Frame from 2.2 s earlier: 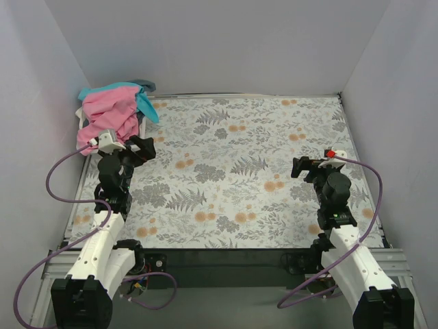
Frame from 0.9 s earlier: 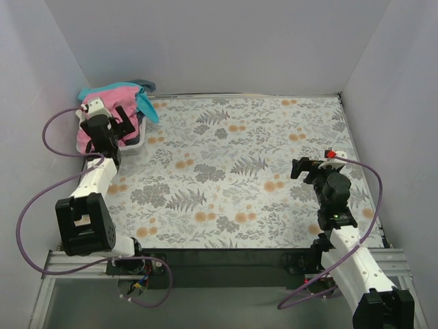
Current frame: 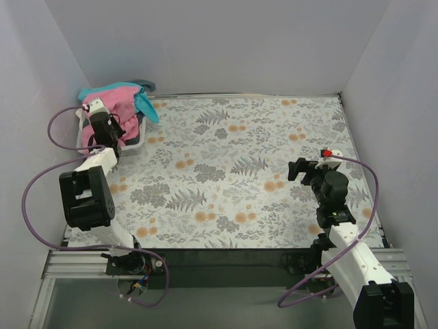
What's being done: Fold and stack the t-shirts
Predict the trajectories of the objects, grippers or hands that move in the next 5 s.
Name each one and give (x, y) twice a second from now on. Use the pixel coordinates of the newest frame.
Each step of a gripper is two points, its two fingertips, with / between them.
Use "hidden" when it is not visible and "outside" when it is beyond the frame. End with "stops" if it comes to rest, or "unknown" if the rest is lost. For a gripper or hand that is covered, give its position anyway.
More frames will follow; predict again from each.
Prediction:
pink t-shirt: (110, 115) (131, 116) (164, 135) (177, 148) (179, 151) (179, 152) (179, 152) (179, 152) (194, 155) (209, 158) (218, 162)
robot's left gripper: (115, 126)/(117, 125) (148, 110)/(150, 110) (210, 135)/(212, 136) (227, 176)/(229, 177) (189, 174)/(192, 174) (182, 179)/(184, 179) (182, 180)/(184, 180) (182, 181)/(185, 181) (192, 185)/(195, 185) (235, 193)/(244, 198) (222, 183)/(244, 193)
robot's right gripper: (290, 162)/(315, 162) (289, 162)/(314, 162) (287, 165)/(311, 165) (281, 164)/(303, 163) (240, 163)/(258, 156) (225, 166)/(238, 161) (225, 173)/(237, 168) (223, 173)/(231, 170) (233, 167)/(235, 166) (285, 143)/(287, 143) (273, 148)/(291, 147)

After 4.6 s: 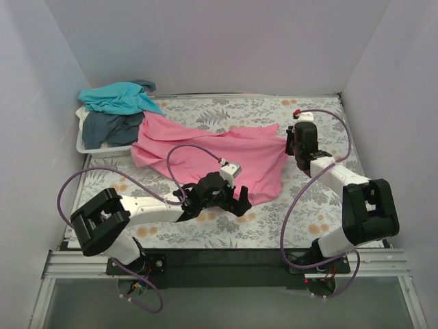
pink t-shirt: (212, 158) (218, 162) (218, 162) (218, 162) (218, 164) (219, 168) (221, 174) (222, 175) (229, 171) (234, 167) (234, 165)
robot's left gripper: (232, 194)/(251, 205) (217, 184)/(240, 192) (199, 194)/(219, 198) (209, 197)/(212, 197) (220, 207)/(222, 207) (251, 221)/(252, 223) (263, 225)/(269, 239) (211, 173)/(231, 177) (210, 182)/(231, 184) (229, 170)/(248, 173) (201, 173)/(222, 174)
robot's right gripper: (288, 143)/(292, 143) (268, 155)/(286, 153) (256, 168)/(273, 164) (254, 169)/(271, 164) (256, 168)/(273, 164) (259, 159)/(279, 155) (254, 167)/(271, 163) (249, 176)/(266, 171) (255, 168)/(272, 165) (267, 148)/(284, 148) (263, 143)/(280, 140)

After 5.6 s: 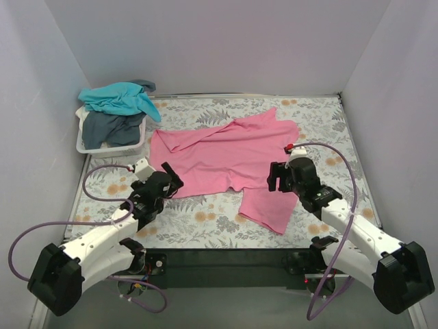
pink t-shirt: (235, 162) (235, 162) (235, 162) (235, 162) (235, 162) (235, 162) (235, 162) (235, 162) (234, 161) (230, 153) (224, 141)
robot's left gripper: (155, 188)/(177, 175) (146, 207)/(166, 190) (145, 202)/(158, 189) (147, 201)/(156, 191) (152, 198)/(154, 196) (152, 191)/(154, 189) (154, 184)/(156, 182) (155, 182)/(157, 180) (156, 181)/(157, 179) (154, 164)/(156, 163) (150, 117)/(152, 115)
robot's right gripper: (268, 179)/(285, 177) (268, 189)/(286, 188) (272, 194)/(291, 194) (273, 193)/(291, 194) (273, 195)/(292, 197) (276, 200)/(295, 203) (277, 209)/(294, 212) (276, 216)/(289, 218) (280, 218)/(282, 218) (275, 172)/(277, 172) (280, 115)/(282, 115)

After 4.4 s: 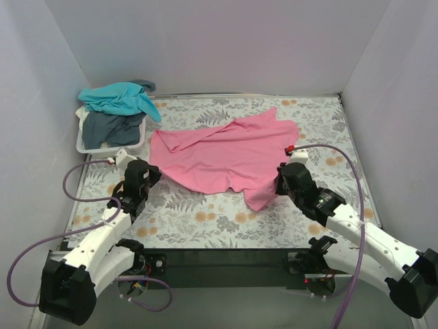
pink t-shirt: (231, 156) (225, 143) (223, 135) (225, 151) (198, 177) (194, 184) stops
robot's left gripper: (155, 168)/(156, 166) (151, 122)/(153, 121) (137, 79)/(139, 78) (132, 71)/(135, 70) (164, 86)/(166, 85) (167, 124)/(169, 123) (167, 126)/(169, 125) stops
robot's right gripper: (275, 179)/(277, 179) (279, 122)/(281, 122) (295, 83)/(298, 82) (342, 54)/(346, 53) (284, 95)/(286, 95) (228, 194)/(236, 189) (211, 212)/(225, 205) (212, 223)/(225, 216) (213, 222)/(226, 215) (212, 221)/(221, 217) (216, 221)/(217, 221)

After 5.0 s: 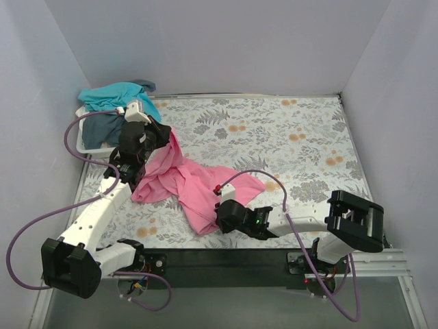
pink t-shirt: (194, 185) (197, 182) (208, 176) (238, 160) (250, 146) (261, 114) (273, 82) (265, 105) (255, 135) (254, 136) (254, 139)
robot's left gripper: (167, 127)/(170, 127) (164, 127)/(166, 127) (169, 123)/(171, 122) (161, 113)/(164, 113) (172, 85)/(174, 84) (166, 47)/(168, 47) (170, 37)/(172, 37) (178, 124)/(179, 124) (174, 143)/(176, 143) (173, 126)/(175, 126) (171, 145)/(173, 144)
robot's right gripper: (216, 221)/(217, 221) (232, 183)/(234, 183) (263, 144)/(265, 144) (314, 98)/(317, 98) (309, 53)/(312, 53) (313, 28)/(315, 28) (349, 2)/(352, 2) (320, 107)/(322, 107) (329, 131)/(331, 131) (319, 108)/(322, 108) (322, 148)/(324, 148)

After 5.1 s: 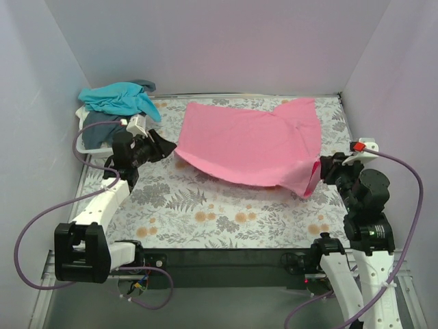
pink t-shirt: (255, 143) (254, 155) (254, 157) (254, 157) (254, 157) (254, 157) (257, 154) stops
robot's left gripper: (168, 147)/(176, 144) (167, 148)/(185, 142) (211, 159)/(230, 157) (212, 157)/(231, 155) (208, 155)/(227, 152) (207, 153)/(225, 150) (207, 149)/(224, 145) (208, 144)/(225, 142) (208, 148)/(225, 147) (204, 153)/(222, 152) (176, 166)/(196, 157)
robot's right gripper: (321, 155)/(327, 155) (300, 167)/(323, 167) (292, 163)/(310, 166) (293, 132)/(310, 135) (299, 131)/(316, 135) (300, 130)/(316, 134) (299, 115)/(315, 119) (294, 110)/(310, 112) (301, 101)/(321, 101) (286, 145)/(305, 145) (280, 158)/(300, 157)

